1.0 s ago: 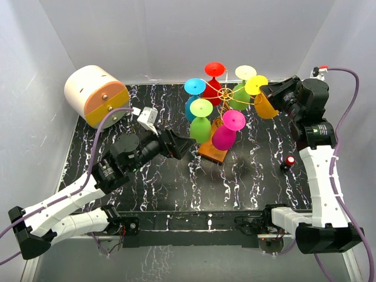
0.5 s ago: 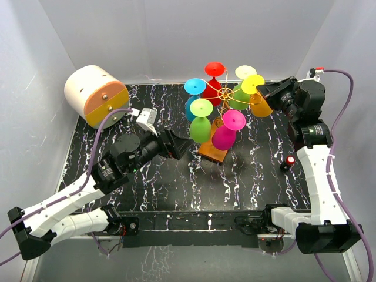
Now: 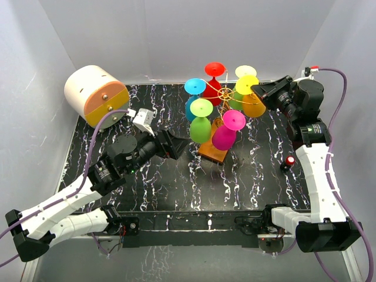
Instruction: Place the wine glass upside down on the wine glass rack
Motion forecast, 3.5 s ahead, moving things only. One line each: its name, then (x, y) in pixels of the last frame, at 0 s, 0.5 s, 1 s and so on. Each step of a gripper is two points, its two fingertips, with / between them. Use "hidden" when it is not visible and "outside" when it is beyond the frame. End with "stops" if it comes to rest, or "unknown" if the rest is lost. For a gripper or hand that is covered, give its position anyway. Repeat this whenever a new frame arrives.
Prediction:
orange wine glass with yellow base: (251, 98) (250, 105) (255, 107) (260, 109) (256, 108) (252, 109) stops
robot's left gripper: (173, 134)/(189, 139) (172, 135)/(189, 139) (172, 135)/(189, 139) (172, 135)/(188, 139) (168, 136)/(186, 137) (164, 135)/(184, 134) (146, 131)/(169, 132) (120, 115)/(147, 119)
robot's right gripper: (253, 86)/(254, 87) (252, 92)/(252, 93) (260, 95)/(260, 96) (262, 94)/(262, 95) (259, 91)/(261, 96) (261, 92)/(268, 103) (285, 101)/(302, 116) (307, 131)/(328, 148)

